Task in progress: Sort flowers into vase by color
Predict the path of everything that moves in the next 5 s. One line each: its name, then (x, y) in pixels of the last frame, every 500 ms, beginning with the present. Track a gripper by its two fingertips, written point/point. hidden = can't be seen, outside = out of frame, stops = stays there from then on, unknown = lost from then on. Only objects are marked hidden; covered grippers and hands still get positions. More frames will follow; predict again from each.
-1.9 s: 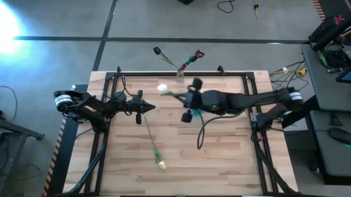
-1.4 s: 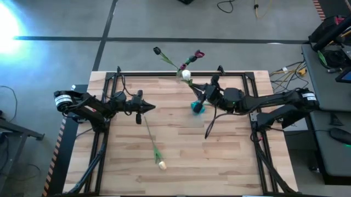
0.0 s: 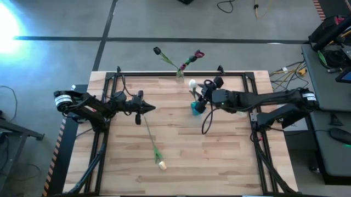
peach tulip: (157, 152) (157, 152) (157, 152) (157, 152) (157, 152) (168, 144) (183, 135) (189, 103) (191, 87) (193, 82) (196, 83)
robot's left gripper: (156, 108)/(156, 108) (160, 113)/(160, 113) (157, 120)/(157, 120) (151, 134)/(151, 134) (151, 140)/(148, 143) (157, 141)/(154, 144) (160, 141)/(160, 141) (188, 107)/(188, 107) (192, 94)/(192, 94) (196, 90)/(196, 90) (197, 91)/(197, 91)
robot's right gripper: (194, 90)/(197, 85) (201, 88)/(205, 82) (201, 86)/(204, 80) (206, 86)/(208, 81) (207, 87)/(210, 82) (208, 87)/(210, 82) (212, 86)/(215, 81) (224, 79)/(227, 74) stops

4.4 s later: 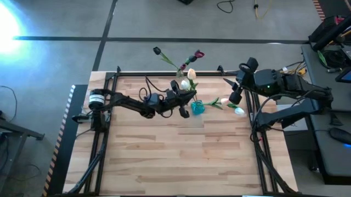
peach tulip: (192, 82) (195, 83) (192, 92) (191, 95) (191, 95) (191, 95) (191, 95) (191, 94) stops
robot's left gripper: (196, 91)/(196, 91) (197, 91)/(197, 91) (197, 92)/(198, 93) (197, 93)/(198, 97) (193, 95)/(195, 100) (185, 98)/(186, 104) (165, 101)/(166, 105) (158, 102)/(158, 103) stops
robot's right gripper: (224, 78)/(226, 73) (224, 78)/(226, 73) (223, 78)/(226, 73) (223, 78)/(226, 73) (223, 78)/(226, 73) (223, 78)/(226, 73) (220, 85)/(220, 84) (213, 108)/(213, 107) (214, 131)/(214, 131) (219, 132)/(219, 132) (225, 121)/(225, 121)

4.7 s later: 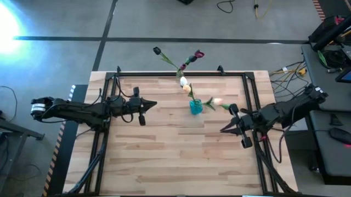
robot's left gripper: (157, 103)/(157, 103) (157, 103)/(157, 103) (156, 103)/(156, 103) (155, 101)/(155, 101) (153, 101)/(153, 101) (150, 103)/(150, 103) (147, 103)/(147, 103) (145, 103)/(145, 103) (145, 103)/(145, 103) (142, 102)/(142, 102) (136, 99)/(136, 99)
robot's right gripper: (221, 131)/(220, 131) (233, 112)/(233, 112) (243, 105)/(243, 105) (240, 103)/(240, 103) (241, 103)/(241, 103) (237, 106)/(237, 106) (233, 106)/(233, 106) (229, 106)/(229, 106) (225, 107)/(225, 107) (222, 109)/(222, 109) (221, 110)/(221, 110)

